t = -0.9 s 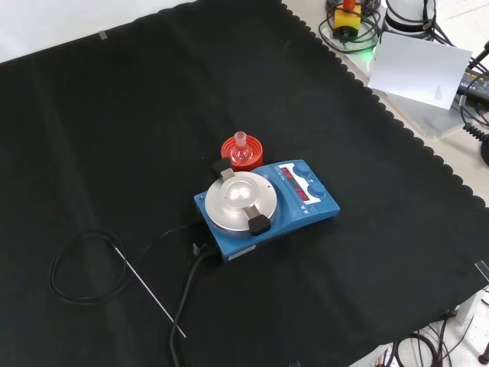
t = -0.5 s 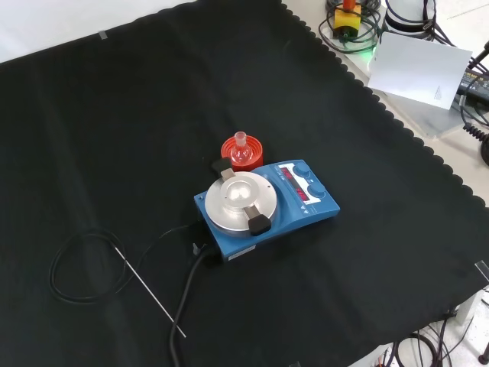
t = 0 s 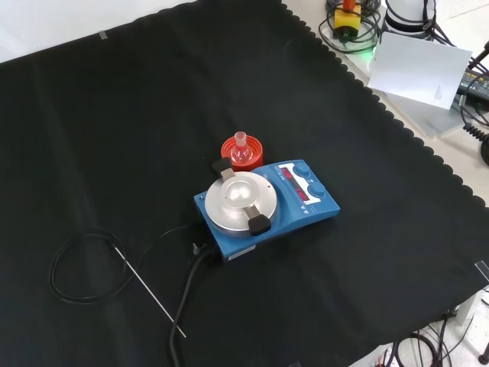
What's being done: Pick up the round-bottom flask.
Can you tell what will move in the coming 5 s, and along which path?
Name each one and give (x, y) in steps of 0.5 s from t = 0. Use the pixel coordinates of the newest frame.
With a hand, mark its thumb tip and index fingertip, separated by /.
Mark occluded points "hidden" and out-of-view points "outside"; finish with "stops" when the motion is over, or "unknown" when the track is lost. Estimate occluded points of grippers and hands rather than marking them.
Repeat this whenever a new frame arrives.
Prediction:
white robot hand: outside outside (263, 26)/(221, 19) (245, 63)/(206, 58) (246, 79)/(207, 74) (247, 94)/(208, 91) (247, 109)/(209, 107) (247, 125)/(209, 125) (247, 136)/(210, 137) (251, 138)/(213, 140) (254, 139)/(219, 143)

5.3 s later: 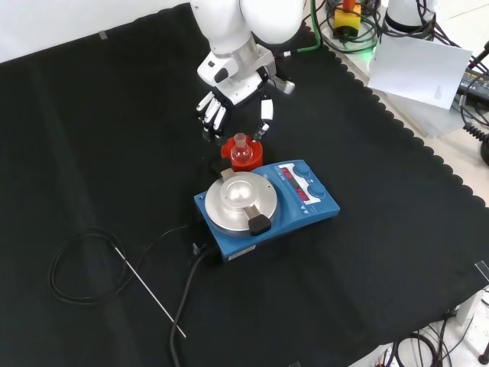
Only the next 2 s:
white robot hand: (254, 141)/(222, 144) (252, 142)/(225, 145) (250, 144)/(227, 146) (251, 143)/(231, 143) (251, 137)/(231, 135)

